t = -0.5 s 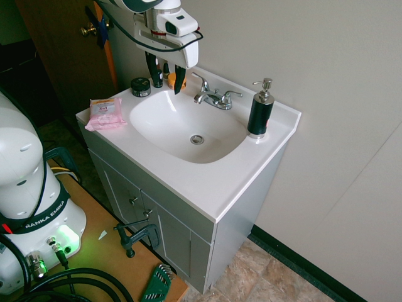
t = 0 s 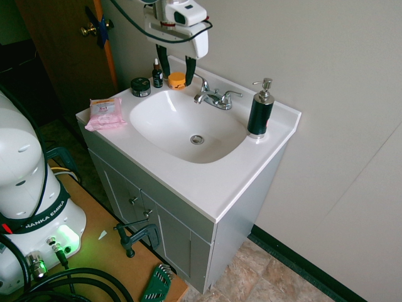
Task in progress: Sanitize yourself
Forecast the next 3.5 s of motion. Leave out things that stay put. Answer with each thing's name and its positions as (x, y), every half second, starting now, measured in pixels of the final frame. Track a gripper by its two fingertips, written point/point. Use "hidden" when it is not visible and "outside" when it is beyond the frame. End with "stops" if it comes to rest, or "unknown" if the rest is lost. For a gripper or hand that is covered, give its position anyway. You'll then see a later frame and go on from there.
robot gripper: (168, 77)/(187, 86) (198, 74)/(214, 81) (229, 70)/(240, 77) (255, 69)/(262, 74) (263, 76)/(267, 78) (269, 78)/(271, 79) (268, 71)/(270, 72) (268, 67)/(270, 68)

